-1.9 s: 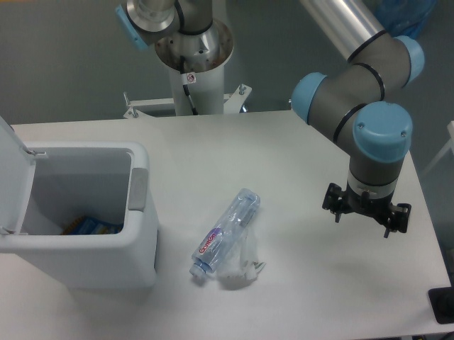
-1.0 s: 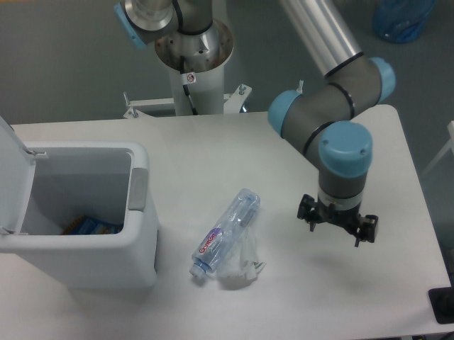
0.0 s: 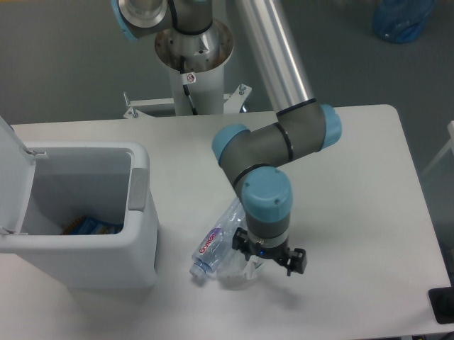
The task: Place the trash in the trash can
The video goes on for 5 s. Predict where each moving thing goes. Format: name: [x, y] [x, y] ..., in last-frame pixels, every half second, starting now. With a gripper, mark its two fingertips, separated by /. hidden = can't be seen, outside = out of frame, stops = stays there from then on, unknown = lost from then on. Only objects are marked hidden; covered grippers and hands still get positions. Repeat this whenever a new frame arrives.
clear plastic bottle: [226, 233] [223, 230] [221, 227] [218, 218] [217, 215] stops
crumpled white plastic wrapper: [240, 261] [243, 262] [246, 263] [260, 259] [248, 253] [195, 236] [104, 208] [79, 210] [91, 219] [96, 220] [96, 220]
gripper: [291, 273]/[252, 259] [261, 277]/[236, 267] [257, 272]/[257, 272] [283, 269]/[283, 269] [286, 280]/[286, 280] [231, 255]/[231, 255] [117, 220]/[117, 220] [113, 222]/[53, 198] [177, 222]/[117, 204] [265, 249]/[213, 236] [247, 240]/[206, 223]

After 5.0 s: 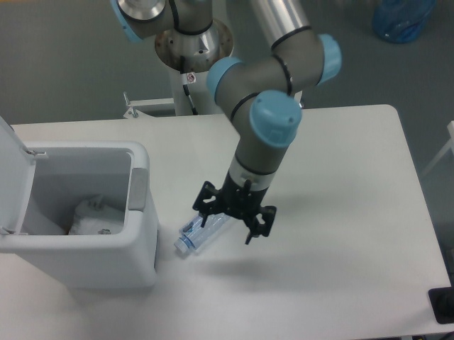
clear plastic bottle: [217, 215] [217, 215] [217, 215] [218, 216] [224, 221] [233, 231] [246, 242] [237, 235] [200, 208] [156, 204] [120, 216]
gripper: [247, 240]/[206, 223] [223, 240]/[188, 221] [220, 235]/[189, 214] [221, 240]/[190, 220] [223, 251]/[200, 236] [224, 253]/[208, 243] [252, 270]/[231, 260] [263, 264]/[237, 250] [219, 229]/[191, 207] [69, 189]/[43, 160] [44, 207]/[21, 176]

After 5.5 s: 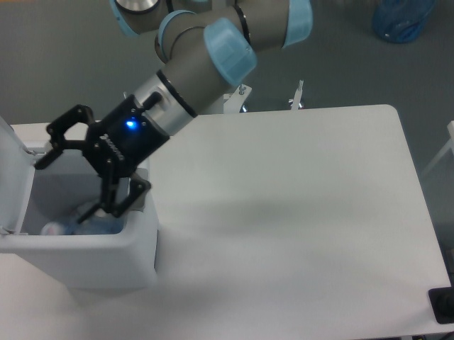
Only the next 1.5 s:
clear plastic bottle: [84, 227] [73, 231] stops
gripper: [78, 221]/[40, 172] [246, 237]/[196, 201] [361, 243]/[311, 226] [404, 235]/[352, 222]

